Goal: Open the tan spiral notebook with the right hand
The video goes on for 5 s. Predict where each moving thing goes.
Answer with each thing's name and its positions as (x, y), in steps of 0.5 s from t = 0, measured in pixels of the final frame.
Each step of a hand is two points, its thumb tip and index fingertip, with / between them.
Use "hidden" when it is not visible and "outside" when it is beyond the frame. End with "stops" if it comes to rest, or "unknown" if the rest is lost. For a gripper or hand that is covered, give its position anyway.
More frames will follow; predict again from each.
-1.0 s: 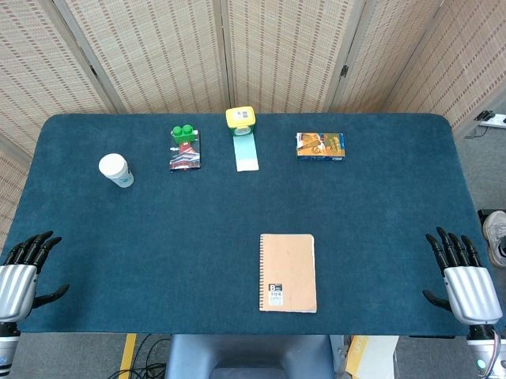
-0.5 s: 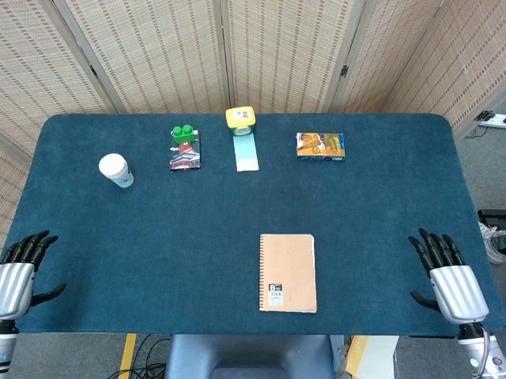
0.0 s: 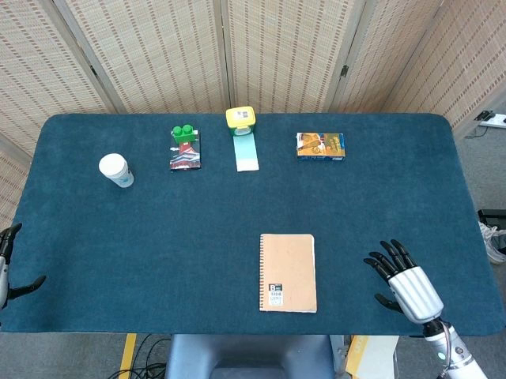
tan spiral notebook: (288, 273) (288, 273) (288, 273) (288, 273) (288, 273) (288, 272) (287, 270) (285, 269) (276, 270) (261, 271) (260, 272)
left robot hand: (46, 276)/(21, 224) (43, 277)/(16, 224) (41, 278)/(14, 225) (40, 279)/(12, 225) (41, 280)/(14, 226) (37, 279)/(10, 226) (30, 277)/(4, 225) (9, 273)/(0, 224) outside outside outside
right robot hand: (375, 295)/(364, 260) (342, 296)/(331, 268) (329, 293)/(315, 266) (321, 290)/(307, 263) (316, 286)/(303, 259) (312, 284)/(295, 255) (301, 281)/(281, 250) (275, 272)/(250, 239) (253, 269)/(225, 234) (242, 267)/(212, 232) (252, 265)/(224, 229)

